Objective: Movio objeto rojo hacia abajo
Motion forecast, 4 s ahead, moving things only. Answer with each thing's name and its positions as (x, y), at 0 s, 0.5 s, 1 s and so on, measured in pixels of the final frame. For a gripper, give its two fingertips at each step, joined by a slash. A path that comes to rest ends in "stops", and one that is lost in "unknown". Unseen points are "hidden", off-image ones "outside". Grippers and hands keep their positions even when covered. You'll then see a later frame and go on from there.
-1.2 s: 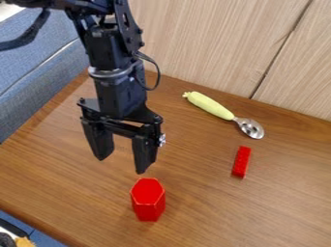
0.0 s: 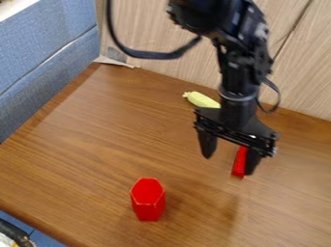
red toy brick: (241, 162) (241, 162) (243, 162) (224, 147) (189, 120) (118, 124) (90, 164) (98, 167) (99, 168)
black robot gripper: (207, 157)/(248, 174) (221, 166)/(256, 179) (231, 170)/(254, 178) (213, 153)/(230, 159) (178, 125)/(194, 130) (105, 131)/(120, 137) (77, 170)/(92, 176) (85, 173)/(99, 179) (80, 170)/(104, 183)

